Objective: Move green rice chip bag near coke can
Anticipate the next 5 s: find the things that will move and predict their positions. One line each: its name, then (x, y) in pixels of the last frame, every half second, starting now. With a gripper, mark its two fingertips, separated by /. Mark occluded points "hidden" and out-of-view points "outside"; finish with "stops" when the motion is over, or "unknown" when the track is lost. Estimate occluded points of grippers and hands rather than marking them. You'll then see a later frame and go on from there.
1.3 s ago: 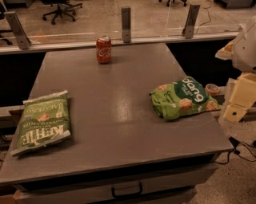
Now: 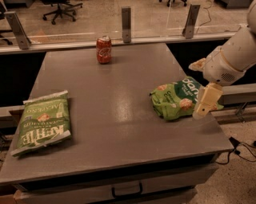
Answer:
green rice chip bag: (183, 99) (183, 99) (182, 95) (182, 88) (180, 80) (169, 77) (151, 70) (141, 66) (137, 63) (133, 59) (131, 58)
robot gripper: (196, 117)/(190, 67) (186, 115)/(182, 74) (181, 104)/(178, 76) (178, 91)/(176, 74) (177, 81)/(175, 67) (167, 78)/(165, 64) (150, 71)/(148, 57) (139, 66)/(138, 54) (135, 63)/(134, 51) (131, 59)/(130, 48) (131, 59)/(132, 38)

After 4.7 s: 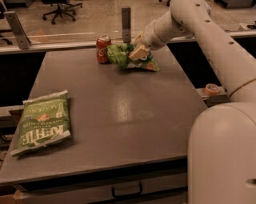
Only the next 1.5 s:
robot gripper: (130, 57)/(129, 46) (131, 61)/(134, 34) (133, 64)/(138, 21) (134, 66)/(142, 13)

